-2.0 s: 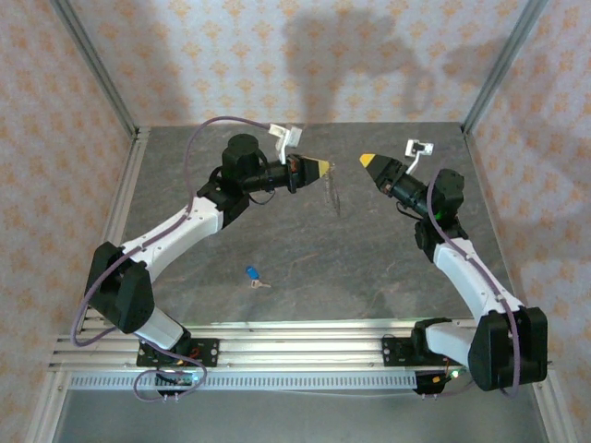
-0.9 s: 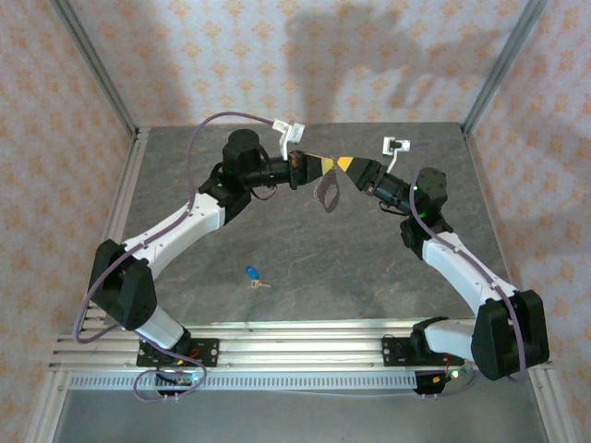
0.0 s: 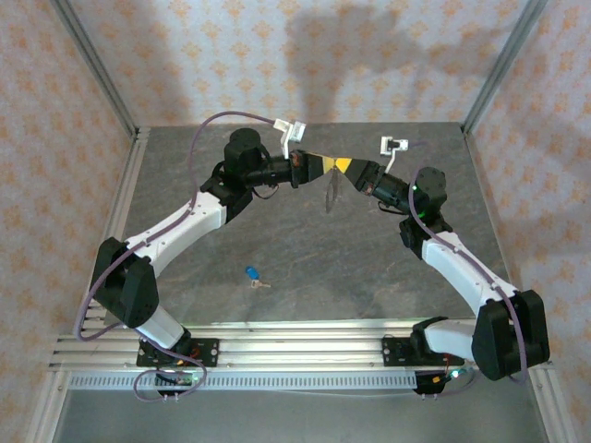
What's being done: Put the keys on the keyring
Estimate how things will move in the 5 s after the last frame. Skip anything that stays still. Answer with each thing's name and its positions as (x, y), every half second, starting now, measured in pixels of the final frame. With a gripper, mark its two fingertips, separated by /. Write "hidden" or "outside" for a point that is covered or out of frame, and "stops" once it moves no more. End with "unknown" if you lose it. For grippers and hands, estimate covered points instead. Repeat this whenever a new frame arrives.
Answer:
metal keyring holder plate: (331, 189) (329, 185) (329, 189) (331, 189) (334, 186) (328, 178) (332, 162) (330, 158) (327, 158) stops
robot's left gripper: (332, 161)/(332, 161) (307, 148)/(324, 143) (295, 132)/(319, 114) (296, 140)/(322, 112) (287, 146)/(313, 115) (278, 146)/(309, 122) (280, 150)/(301, 137) (299, 116)/(302, 113) (311, 121)/(315, 119) (312, 122)/(317, 120) (320, 128)/(325, 126)
robot's right gripper: (337, 162)/(337, 162) (338, 163)/(338, 163) (340, 168)/(340, 168) (342, 169)/(342, 169) (345, 164)/(345, 164) (344, 151)/(344, 151) (343, 130)/(343, 130) (342, 122)/(342, 122) (329, 128)/(329, 128) stops

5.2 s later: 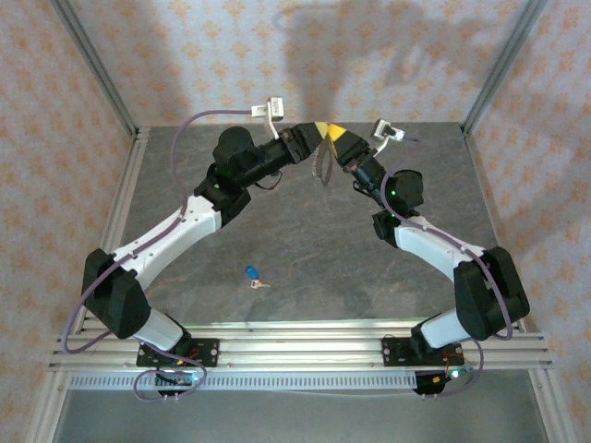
metal keyring holder plate: (322, 159) (326, 164) (329, 169) (333, 174) (338, 176) (335, 175) (332, 170) stops
robot's left gripper: (322, 127)/(326, 125) (325, 126)/(325, 126) (325, 137)/(325, 137) (330, 143)/(330, 143) (331, 145)/(331, 145) (331, 145)/(331, 145) (301, 136)/(311, 131) (309, 142)/(315, 138) (316, 141)/(321, 138) (324, 141)/(328, 139) (326, 138)/(329, 136)
robot's right gripper: (330, 127)/(330, 127) (331, 127)/(331, 127) (362, 127)/(363, 132) (350, 140)/(350, 142) (339, 145)/(340, 146) (336, 146)/(336, 146) stops

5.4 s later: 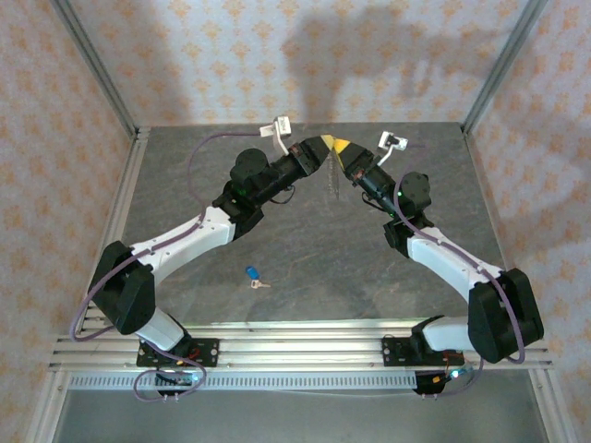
metal keyring holder plate: (333, 173) (332, 174) (332, 170) (334, 173) (331, 180) (336, 180) (327, 186) (323, 195) (328, 207) (330, 194) (329, 183)
robot's left gripper: (328, 140)/(331, 138) (329, 141)/(330, 140) (334, 139)/(334, 139) (334, 144)/(334, 144) (326, 158)/(326, 158) (329, 149)/(329, 149) (330, 156)/(330, 156) (326, 170)/(326, 170) (324, 174)/(324, 174) (326, 167)/(326, 167) (329, 158)/(329, 158)
robot's right gripper: (335, 142)/(335, 142) (335, 142)/(335, 142) (338, 140)/(338, 140) (338, 145)/(338, 146) (364, 150)/(369, 158) (365, 197)/(375, 207) (364, 211)/(375, 221) (363, 213)/(374, 224) (364, 176)/(373, 184) (356, 156)/(359, 158) (348, 153)/(349, 154)

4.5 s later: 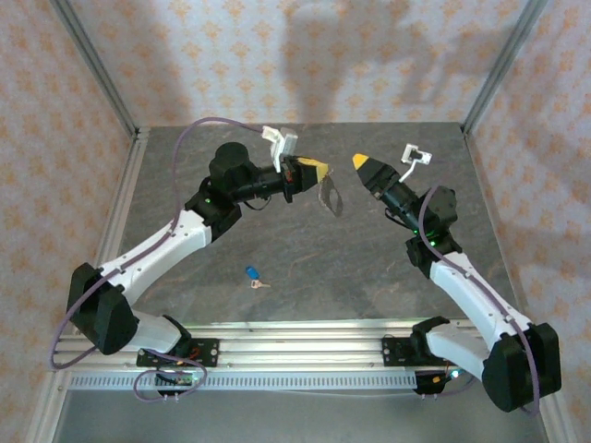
metal keyring holder plate: (330, 194) (329, 183) (331, 187) (331, 185) (329, 181) (330, 174) (327, 174) (327, 173) (328, 172) (323, 176) (324, 177)
robot's left gripper: (326, 166)/(326, 166) (329, 158)/(329, 158) (329, 155)/(329, 155) (331, 156)/(331, 156) (327, 151)/(329, 151) (324, 151)/(327, 151) (320, 144)/(322, 144) stops
robot's right gripper: (356, 156)/(359, 158) (348, 154)/(349, 154) (338, 157)/(339, 157) (337, 155)/(337, 156) (338, 155)/(338, 155) (341, 146)/(341, 146) (339, 143)/(339, 143) (335, 144)/(335, 144) stops

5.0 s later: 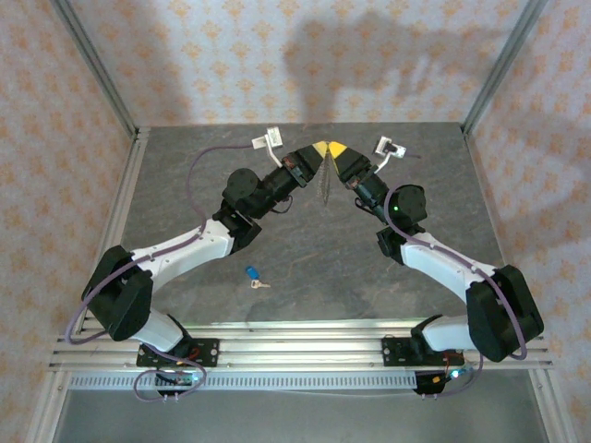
metal keyring holder plate: (324, 177) (326, 178) (320, 182) (264, 178) (241, 171) (235, 171) (232, 171) (231, 172) (232, 171) (233, 171) (242, 178)
key with blue tag: (256, 279) (256, 279) (256, 279) (256, 279) (256, 279) (256, 279) hidden hidden hidden (272, 276) hidden
robot's left gripper: (324, 144)/(325, 144) (324, 144)/(324, 144) (316, 152)/(316, 152) (259, 148)/(259, 148) (229, 143)/(229, 143) (219, 143)/(219, 143) (216, 143)/(216, 143) (217, 143)/(217, 143) (217, 143)/(217, 143) (217, 143)/(217, 143) (234, 150)/(234, 150)
robot's right gripper: (331, 145)/(331, 145) (331, 145)/(331, 145) (349, 150)/(351, 153) (330, 219)/(341, 225) (270, 266)/(283, 263) (260, 280)/(270, 278) (255, 281)/(265, 279) (251, 280)/(259, 278) (254, 280)/(256, 279) (273, 269)/(273, 269) (319, 245)/(319, 245)

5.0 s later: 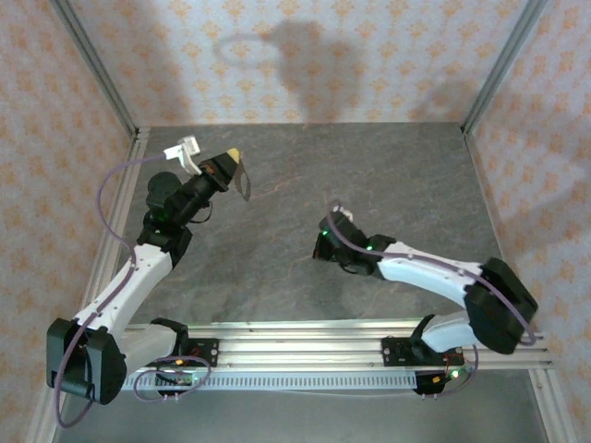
metal keyring holder plate: (242, 178) (274, 184) (329, 187) (329, 189) (325, 190) (328, 191) (331, 192) (334, 193) (333, 192) (333, 196) (333, 199)
key with blue tag: hidden (356, 190) (354, 176) (351, 177) (343, 179) (343, 177) (342, 176) (342, 175) (345, 176) (347, 177) (350, 178)
robot's left gripper: (235, 151)/(235, 151) (276, 155)/(276, 155) (321, 152)/(321, 152) (333, 161)/(333, 161) (334, 164)/(334, 164) (335, 163)/(335, 163) stops
robot's right gripper: (320, 244)/(320, 244) (359, 185)/(359, 185) (363, 164)/(363, 164) (357, 166)/(357, 166) (351, 168)/(351, 168) (348, 165)/(348, 165) (348, 164)/(348, 164) (348, 162)/(348, 162) (350, 166)/(350, 166) (354, 168)/(354, 168) (356, 168)/(356, 168)

